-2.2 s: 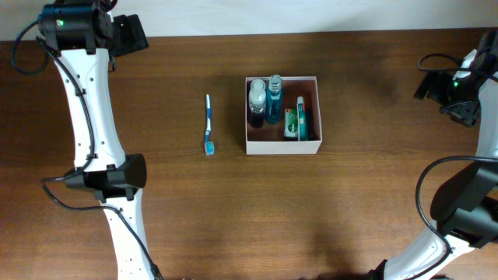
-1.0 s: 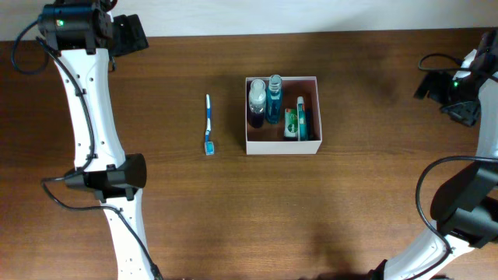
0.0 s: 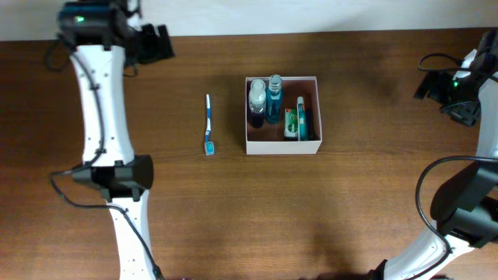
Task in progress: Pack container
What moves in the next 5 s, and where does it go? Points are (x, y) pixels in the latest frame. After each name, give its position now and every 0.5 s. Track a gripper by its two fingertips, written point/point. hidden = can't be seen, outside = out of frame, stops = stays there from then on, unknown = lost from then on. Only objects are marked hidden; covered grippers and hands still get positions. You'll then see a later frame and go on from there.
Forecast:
blue and white toothbrush: (209, 125) (209, 125) (209, 125) (209, 125) (209, 125) (209, 125) (204, 114) (191, 85) (233, 69) (277, 72) (296, 87)
robot's left gripper: (136, 65)/(174, 54) (167, 100)/(202, 94) (192, 121)/(224, 118) (194, 125)/(223, 122) (195, 124)/(223, 121) (201, 121)/(215, 120) (209, 119)/(209, 119) (190, 84)/(190, 84) (234, 49)/(235, 49) (277, 51)/(278, 51) (314, 69)/(314, 69)

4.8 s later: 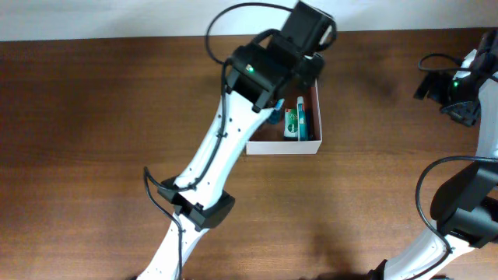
blue and white toothbrush: (293, 82) (300, 94) (300, 107) (288, 115) (280, 120) stops
robot's left gripper: (302, 59)/(303, 60) (315, 81)/(316, 81) (311, 96)/(312, 97) (293, 98)/(294, 99) (285, 90)/(301, 103) (290, 79)/(309, 94) (250, 60)/(276, 78) (164, 65)/(195, 72) (120, 77)/(151, 77) (114, 112)/(158, 105) (114, 113)/(158, 106)

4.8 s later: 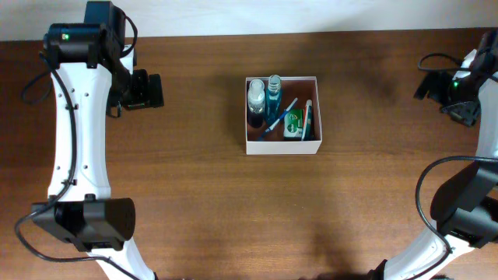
robot's left gripper: (114, 112)/(158, 105) (119, 119)/(161, 112) (135, 102)/(174, 99) (158, 99)/(193, 102) (153, 124)/(189, 129) (150, 158)/(188, 167) (142, 163)/(184, 172) (143, 171)/(185, 180) stops

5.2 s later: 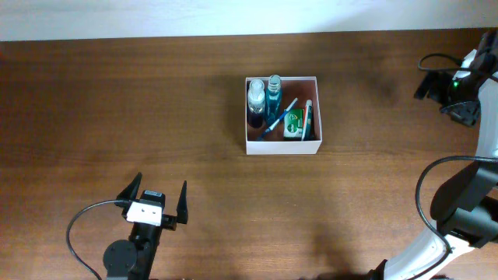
robot's right gripper: (415, 96)/(449, 116) (415, 96)/(449, 116) (417, 94)/(451, 114) (421, 65)/(464, 83) (358, 84)/(405, 87) (353, 127)/(396, 126) (345, 167)/(384, 164) (344, 172)/(383, 169) stops

